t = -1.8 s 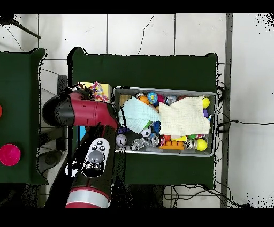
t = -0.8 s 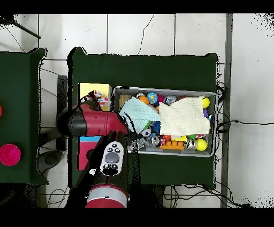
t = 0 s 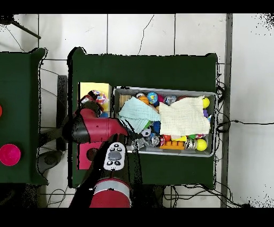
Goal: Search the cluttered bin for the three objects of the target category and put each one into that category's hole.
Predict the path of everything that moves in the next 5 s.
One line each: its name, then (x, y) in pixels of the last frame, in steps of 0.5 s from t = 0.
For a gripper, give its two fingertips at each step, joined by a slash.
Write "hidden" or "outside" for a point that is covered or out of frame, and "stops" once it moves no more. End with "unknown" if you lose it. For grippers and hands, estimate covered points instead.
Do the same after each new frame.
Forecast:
gripper: (97, 96)/(97, 96) (95, 95)/(95, 95) (95, 96)/(95, 96) (94, 101)/(94, 101) (90, 116)/(90, 116) (89, 114)/(89, 114) (93, 94)/(93, 94) (103, 82)/(103, 82) (112, 82)/(112, 82) (109, 79)/(109, 79) (101, 81)/(101, 81)

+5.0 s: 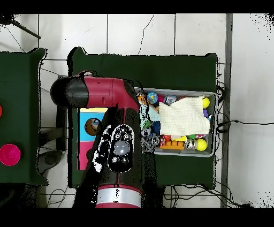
gripper: (101, 81)/(101, 81) (107, 80)/(107, 80) (117, 86)/(117, 86) (111, 97)/(111, 97) (109, 104)/(109, 104) (109, 104)/(109, 104) (109, 104)/(109, 104) (108, 103)/(108, 103) (107, 101)/(107, 101) (109, 96)/(109, 96) (99, 98)/(99, 98)

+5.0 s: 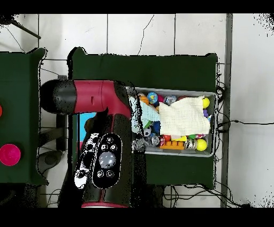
gripper: (99, 98)/(99, 98) (91, 96)/(91, 96) (95, 94)/(95, 94) (101, 97)/(101, 97) (102, 103)/(102, 103) (99, 102)/(99, 102) (95, 102)/(95, 102) (91, 100)/(91, 100) (98, 97)/(98, 97) (101, 99)/(101, 99) (98, 99)/(98, 99)

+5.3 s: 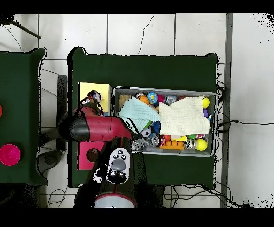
gripper: (98, 101)/(98, 101) (103, 115)/(103, 115) (111, 122)/(111, 122) (105, 111)/(105, 111) (99, 96)/(99, 96) (95, 88)/(95, 88) (93, 90)/(93, 90) stops

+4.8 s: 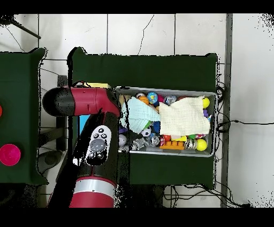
gripper: (93, 90)/(93, 90) (93, 90)/(93, 90) (93, 88)/(93, 88) (99, 87)/(99, 87) (105, 90)/(105, 90) (100, 94)/(100, 94) (95, 98)/(95, 98) (96, 98)/(96, 98) (97, 91)/(97, 91) (98, 97)/(98, 97) (111, 103)/(111, 103)

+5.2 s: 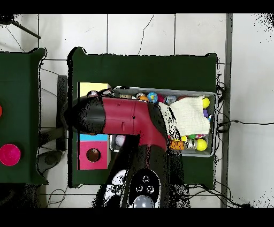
gripper: (123, 100)/(123, 100) (129, 97)/(129, 97) (119, 90)/(119, 90) (114, 81)/(114, 81) (126, 72)/(126, 72) (133, 66)/(133, 66) (130, 63)/(130, 63) (131, 67)/(131, 67) (132, 76)/(132, 76) (132, 82)/(132, 82) (136, 78)/(144, 84)

